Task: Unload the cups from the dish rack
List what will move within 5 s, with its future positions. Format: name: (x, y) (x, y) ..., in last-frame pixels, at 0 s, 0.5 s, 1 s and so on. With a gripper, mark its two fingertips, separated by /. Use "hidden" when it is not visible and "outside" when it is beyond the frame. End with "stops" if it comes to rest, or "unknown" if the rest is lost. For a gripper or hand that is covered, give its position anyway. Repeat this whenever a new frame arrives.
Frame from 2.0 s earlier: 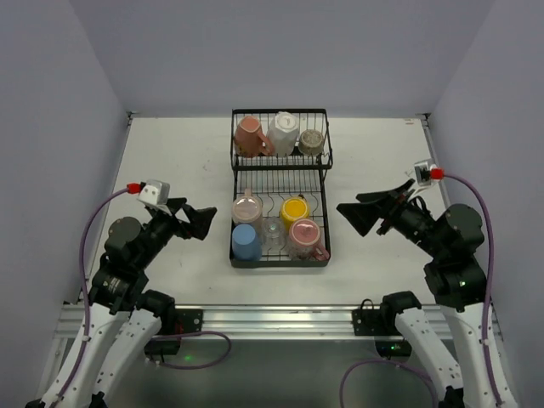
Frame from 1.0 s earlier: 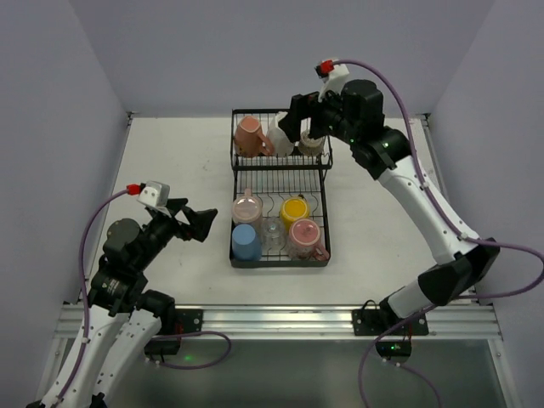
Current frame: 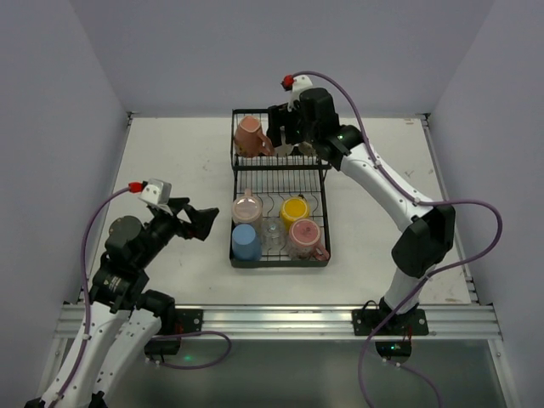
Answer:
white mug: (283, 133) (287, 102) (277, 155) (247, 170) (226, 164) (165, 134) (156, 162) (155, 172) stops
robot's left gripper: (190, 199)/(217, 208) (204, 182)/(225, 193) (234, 180)/(237, 188) (237, 181)/(238, 187) (231, 180)/(232, 181) (176, 125)/(179, 125) (167, 166)/(169, 165) (166, 173)/(168, 172) (153, 172)/(176, 163) (155, 148)/(180, 135) (193, 193)/(214, 195)
robot's right gripper: (271, 132)/(294, 124) (283, 96)/(309, 95) (285, 145)/(299, 146) (246, 168)/(257, 168) (241, 168)/(248, 168) (274, 179)/(287, 169) (307, 210)/(328, 194) (301, 220)/(323, 206) (292, 216)/(315, 203) (274, 191)/(300, 176) (247, 151)/(274, 130)

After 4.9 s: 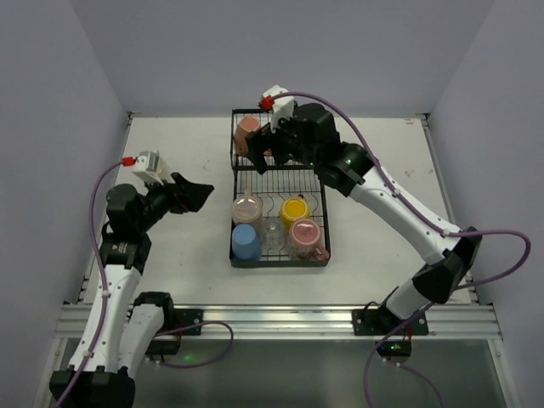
salmon mug: (251, 138) (251, 138) (251, 138) (255, 135) (261, 144) (249, 169) (233, 177) (219, 168) (181, 151) (190, 171) (190, 173)
robot's left gripper: (190, 186)/(212, 187) (209, 204)/(228, 215) (209, 206)/(228, 217) (214, 197)/(230, 206) (215, 176)/(225, 183) (226, 174)/(229, 180) (234, 178)/(234, 179) (224, 168)/(225, 169) (192, 145)/(195, 144) (199, 172)/(202, 171) (202, 177)/(205, 176)
robot's right gripper: (249, 154)/(275, 132) (242, 141)/(267, 121) (239, 142)/(257, 127) (243, 127)/(265, 117) (256, 139)/(271, 137) (245, 167)/(253, 165) (233, 173)/(238, 172) (254, 165)/(258, 164) (300, 183)/(317, 166) (305, 219)/(326, 202) (302, 221)/(323, 205)

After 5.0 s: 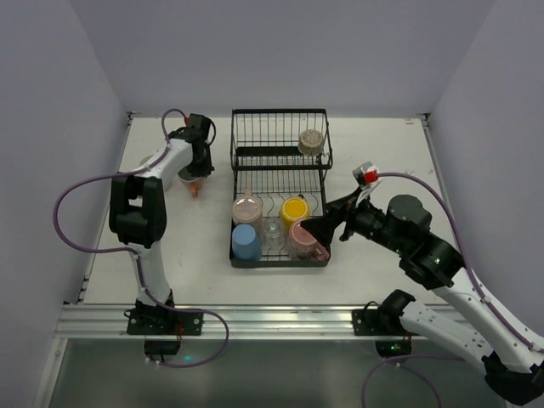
blue tumbler: (246, 242) (246, 242) (246, 242) (246, 242) (244, 242) (253, 223) (252, 212) (228, 203) (197, 175) (176, 202) (171, 210)
robot's left gripper: (201, 177)/(205, 176) (191, 167)/(210, 164) (197, 170)/(216, 169) (199, 212)/(216, 212) (200, 216)/(216, 216) (217, 214)/(228, 218) (227, 217)/(230, 225) (227, 219)/(227, 222) (200, 175)/(202, 175) (186, 206)/(189, 206) (182, 218)/(185, 218)
robot's right gripper: (301, 221)/(323, 205) (286, 233)/(307, 216) (249, 253)/(272, 231) (231, 251)/(255, 230) (235, 239)/(253, 225) (253, 209)/(272, 197) (259, 202)/(274, 194) (240, 198)/(252, 192) (256, 212)/(273, 204) (293, 221)/(317, 206) (298, 237)/(323, 222)

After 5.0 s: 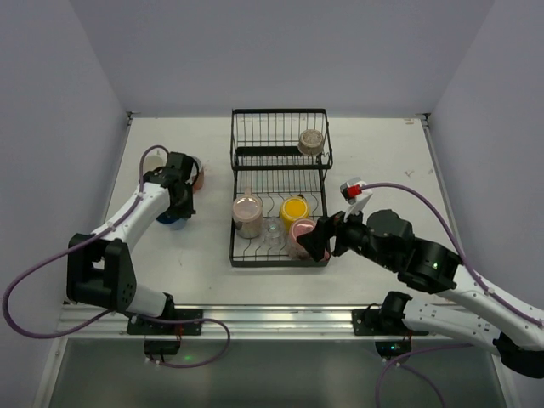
pink patterned mug: (305, 240) (305, 240) (305, 240) (305, 240) (305, 240) (305, 240) (305, 240) (305, 239) (303, 231) (294, 214) (298, 214)
robot's left gripper: (182, 218)/(185, 218) (172, 212)/(190, 212) (181, 181)/(208, 180) (281, 221)/(308, 238) (296, 218)/(327, 229) (291, 224)/(322, 231) (293, 227)/(319, 233) (292, 224)/(321, 232) (288, 212)/(318, 220) (274, 201)/(297, 210) (280, 195)/(297, 211)
robot's right gripper: (298, 237)/(323, 222) (299, 240)/(324, 225) (305, 234)/(331, 221) (351, 212)/(374, 204) (349, 216)/(372, 207) (345, 222)/(367, 211) (339, 228)/(361, 216) (341, 226)/(360, 215) (340, 223)/(355, 215) (334, 217)/(348, 218) (313, 220)/(320, 221)

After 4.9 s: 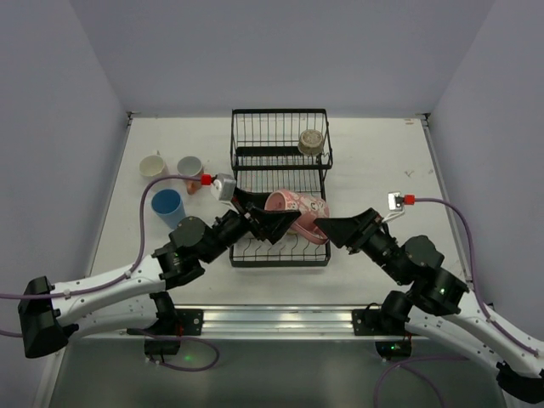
pink patterned mug: (298, 213) (300, 221) (303, 223) (332, 193) (377, 149) (362, 171) (359, 178) stops
robot's left gripper: (281, 195)/(298, 209) (285, 201)/(294, 220) (275, 201)/(285, 221) (230, 188)/(252, 202) (216, 218)/(243, 232) (211, 222)/(237, 237) stops
robot's right gripper: (314, 219)/(323, 221) (305, 220)/(303, 218) (302, 222)/(301, 221) (320, 193)/(322, 193) (374, 137)/(378, 139) (346, 170)/(350, 171) (348, 175)/(352, 175) (349, 146)/(371, 152) (317, 103)/(335, 102) (294, 133)/(319, 130) (294, 136)/(323, 136)

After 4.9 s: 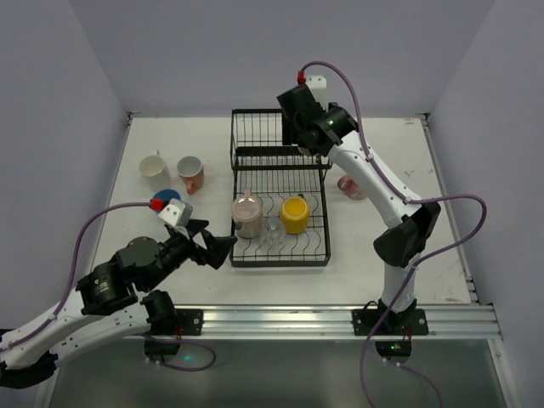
small speckled beige cup: (311, 142) hidden hidden hidden (289, 134) (283, 184) (285, 196) (278, 195) hidden hidden (198, 237)
robot's left gripper: (210, 221)/(237, 237) (212, 223)/(237, 239) (212, 224)/(238, 241) (214, 224)/(239, 240) (230, 216)/(252, 230) (272, 205)/(286, 219) (281, 198)/(292, 210) (288, 202)/(289, 203) (248, 222)/(249, 222) (207, 230)/(209, 230) (207, 237)/(209, 237)
robot's right gripper: (295, 136)/(325, 136) (293, 138)/(322, 142) (295, 137)/(319, 142) (291, 135)/(313, 139) (280, 119)/(302, 123) (278, 177)/(285, 180) (283, 189)/(285, 190) (275, 191)/(275, 191) (282, 200)/(289, 198) (303, 206)/(321, 198) (289, 225)/(310, 213)

